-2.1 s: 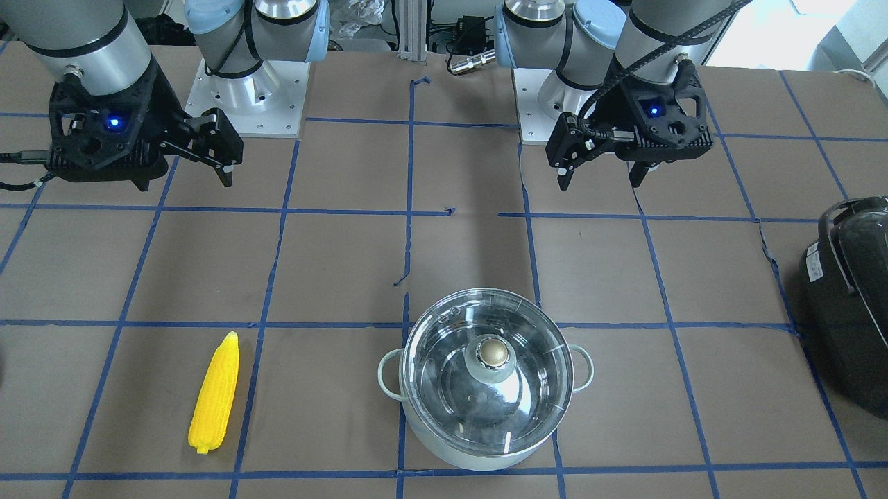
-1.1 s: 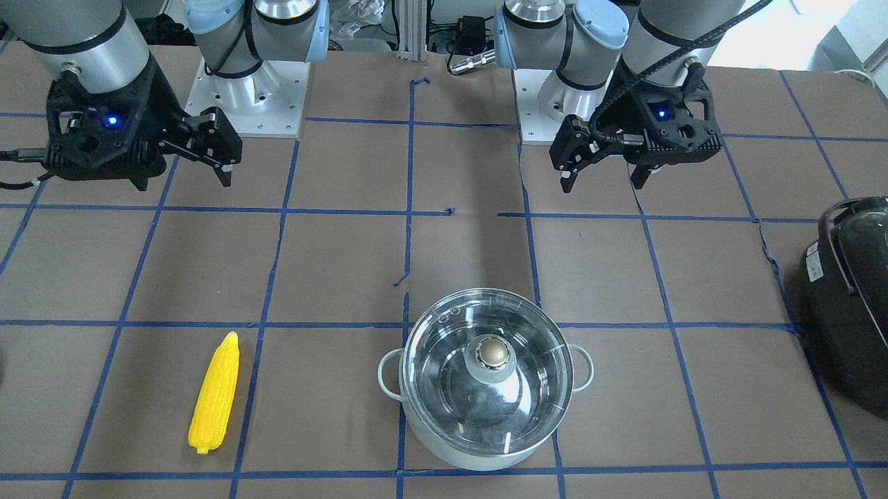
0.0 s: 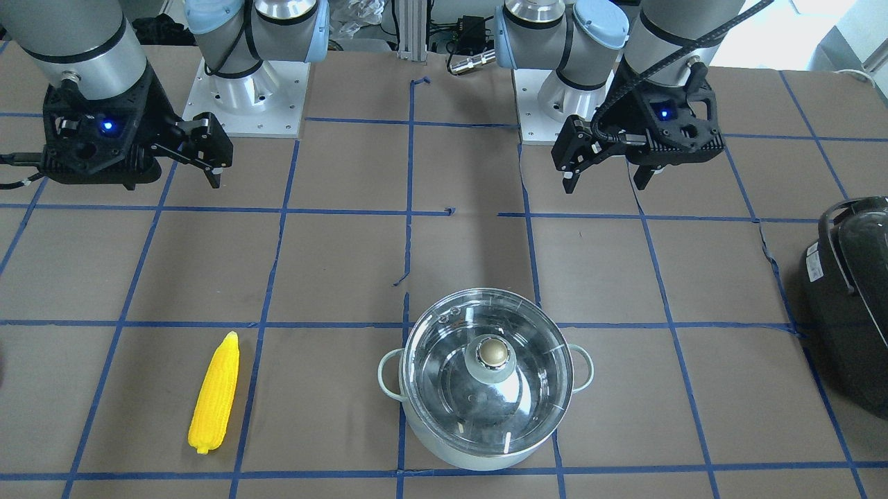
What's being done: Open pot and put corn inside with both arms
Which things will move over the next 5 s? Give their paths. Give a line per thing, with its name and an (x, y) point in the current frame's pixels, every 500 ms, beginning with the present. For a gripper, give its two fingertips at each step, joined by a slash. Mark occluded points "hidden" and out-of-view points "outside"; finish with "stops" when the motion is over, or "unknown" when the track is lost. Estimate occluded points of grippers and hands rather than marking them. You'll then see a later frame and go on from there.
yellow corn cob: (215, 392) (215, 392) (215, 392) (215, 392) (215, 392) (215, 392) (215, 392) (213, 393) (204, 397) (241, 389) (320, 368)
glass pot lid with knob: (487, 369) (487, 369) (487, 369) (487, 369) (487, 369) (487, 369) (487, 369) (487, 369) (488, 368) (522, 361) (586, 348)
robot's left gripper: (633, 187)/(569, 191) (634, 188)/(569, 191) (634, 188)/(569, 192) (627, 224)/(562, 229) (573, 302)/(506, 307) (544, 342)/(479, 346) (529, 351)/(466, 354) (519, 356)/(464, 359) (508, 357)/(474, 359) (519, 347)/(483, 349) (601, 323)/(564, 326)
robot's right gripper: (215, 182)/(138, 184) (214, 184)/(136, 185) (217, 212)/(141, 213) (230, 293)/(159, 295) (241, 350)/(178, 353) (241, 377)/(183, 378) (238, 386)/(185, 383) (236, 391)/(211, 388) (222, 398)/(202, 395) (244, 384)/(221, 382) (338, 344)/(313, 343)

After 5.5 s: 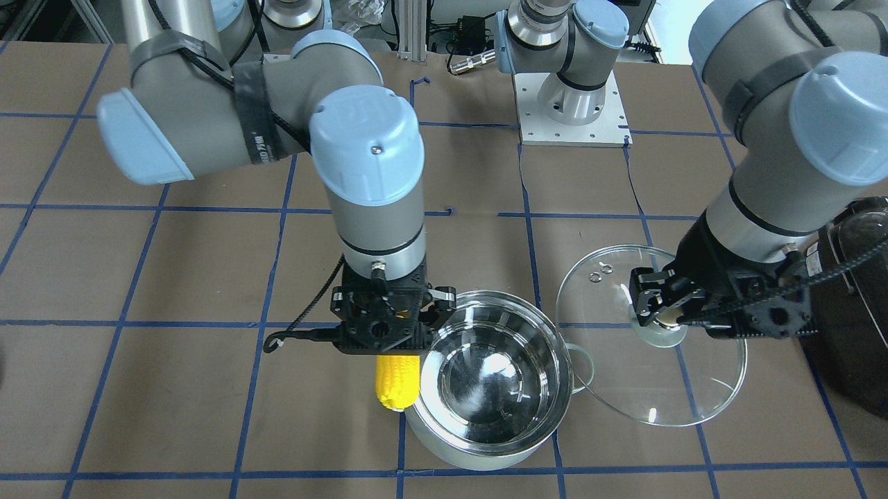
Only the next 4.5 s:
yellow corn cob: (400, 348) (467, 371) (491, 380) (485, 380) (479, 381) (474, 383) stops
glass pot lid with knob: (651, 335) (678, 332) (684, 328) (674, 323) (670, 325) stops
robot's left gripper: (700, 317)/(665, 318) (722, 320)/(691, 319) (696, 318)/(668, 317) (693, 313)/(666, 313) (688, 314)/(662, 314) (688, 316)/(662, 316) (717, 313)/(665, 313) (743, 274)/(683, 275) (682, 220)/(612, 223) (651, 207)/(579, 207)
robot's right gripper: (440, 345)/(416, 345) (495, 367)/(473, 369) (503, 372)/(481, 374) (519, 351)/(458, 354) (486, 312)/(419, 313) (360, 273)/(287, 272) (278, 245)/(205, 246) (272, 241)/(201, 242) (262, 235)/(189, 234) (259, 222)/(185, 221)

